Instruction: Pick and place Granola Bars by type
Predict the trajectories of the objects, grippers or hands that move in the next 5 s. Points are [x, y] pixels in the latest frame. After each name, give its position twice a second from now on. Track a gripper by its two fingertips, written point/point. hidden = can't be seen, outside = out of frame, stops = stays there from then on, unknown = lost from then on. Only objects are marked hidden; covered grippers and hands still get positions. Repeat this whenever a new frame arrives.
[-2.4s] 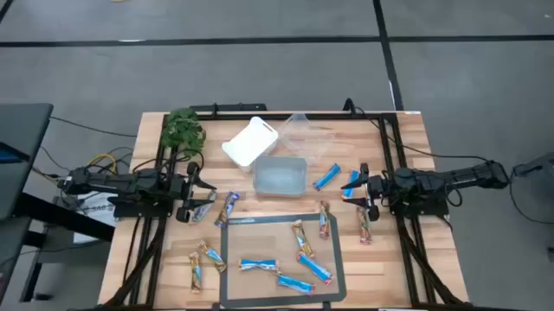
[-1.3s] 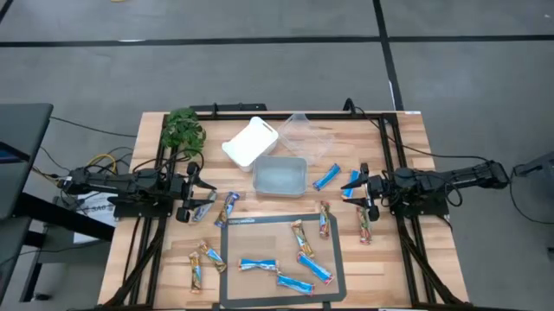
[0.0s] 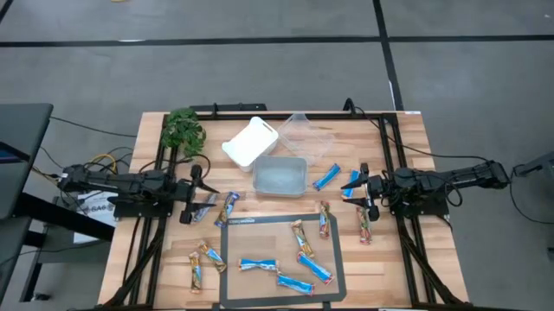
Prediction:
dark blue granola bar: [227, 209] [227, 209] [227, 209] [225, 209] [225, 210] [225, 210] [229, 210] [258, 203] [271, 172] [261, 138] [244, 119]
robot's left gripper: [220, 194]/[218, 205] [229, 200]/[228, 210] [226, 196]/[230, 204] [222, 203]/[227, 211] [222, 203]/[226, 211] [225, 204]/[229, 212] [234, 208]/[235, 211] [261, 205]/[261, 208] [275, 170]/[275, 173] [262, 131]/[263, 133] [246, 120]/[247, 122]

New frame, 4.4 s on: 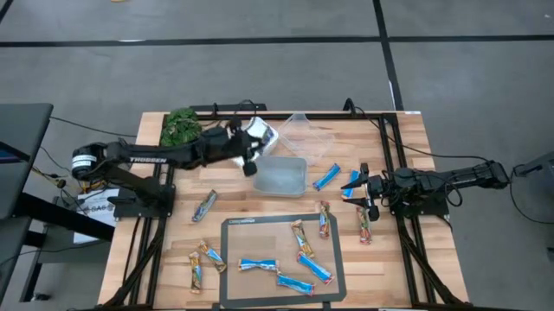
dark blue granola bar: [264, 142] [244, 117] [246, 130] [250, 141] [255, 146] stops
blue and silver granola bar: [204, 206] [204, 206] [204, 206] [204, 206] [204, 206] [204, 206] [204, 206] [204, 206] [204, 206] [205, 206] [220, 199]
robot's left gripper: [266, 137]/[267, 140] [245, 117]/[247, 120] [250, 137]/[251, 139] [248, 136]/[252, 142] [255, 145]/[257, 154] [226, 199]/[227, 208] [197, 205]/[203, 212] [197, 204]/[203, 211] [201, 204]/[207, 211] [205, 205]/[209, 211] [220, 204]/[221, 206]

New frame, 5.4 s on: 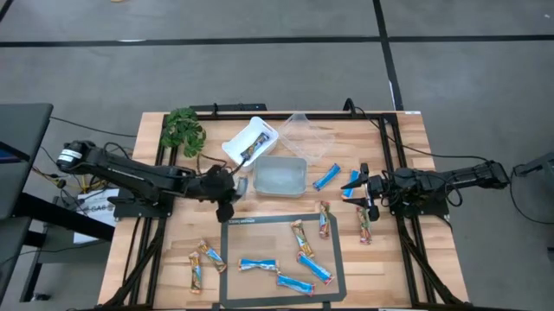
blue and silver granola bar: [241, 189] [254, 171] [254, 162] [254, 153] [254, 146] [258, 149] stops
robot's left gripper: [242, 192]/[242, 194] [257, 173]/[258, 175] [246, 131]/[248, 133] [251, 131]/[252, 133] [251, 137]/[252, 139] [250, 135]/[254, 142] [255, 145]/[257, 155] [241, 212]/[238, 223] [218, 246]/[214, 256] [210, 246]/[205, 256] [215, 248]/[209, 257]

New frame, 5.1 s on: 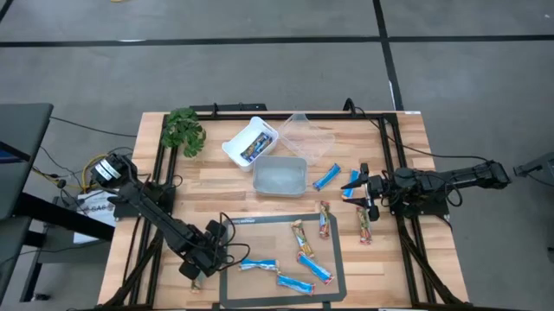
gold granola bar: hidden hidden hidden [260, 211] [268, 176] [277, 154] [281, 162] [280, 170] [279, 177] stops
robot's left gripper: [215, 247]/[209, 257] [215, 252]/[213, 255] [236, 246]/[235, 248] [261, 205]/[261, 207] [265, 165]/[266, 167] [277, 151]/[278, 153] [279, 166]/[279, 167] [278, 174]/[278, 176] [279, 171]/[279, 178] [276, 174]/[277, 182] [248, 198]/[250, 205]

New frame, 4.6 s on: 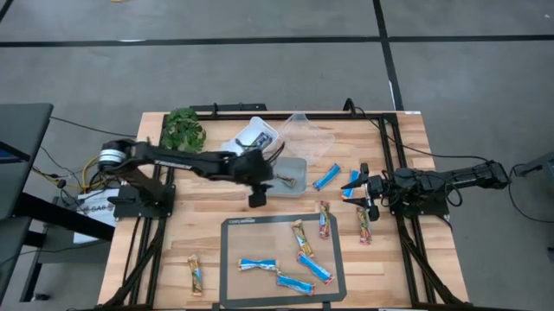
gold and blue granola bar: [196, 275] [196, 275] [196, 275] [196, 275] [196, 275] [196, 275] [194, 274] [195, 273] [206, 272] [226, 270] [251, 246]
robot's left gripper: [272, 177]/[273, 185] [242, 204]/[244, 211] [220, 226]/[224, 231] [199, 255]/[204, 260] [191, 269]/[187, 278] [192, 270]/[183, 272] [199, 273]/[191, 274] [201, 270]/[193, 272] [197, 273]/[194, 274] [211, 280]/[210, 281] [258, 253]/[258, 253]

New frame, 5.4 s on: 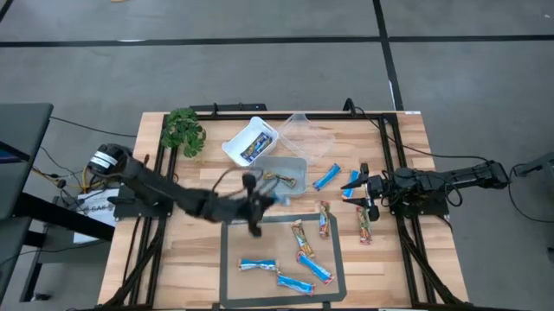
gold and blue granola bar: [278, 199] [280, 168] [280, 170] [282, 177] [283, 185] stops
robot's left gripper: [279, 198]/[279, 199] [282, 165]/[282, 166] [280, 168]/[280, 169] [280, 169]/[281, 171] [293, 169]/[293, 178] [288, 232]/[283, 240] [245, 263]/[239, 271] [258, 258]/[256, 267] [263, 261]/[261, 269] [262, 258]/[260, 266] [264, 266]/[264, 267]

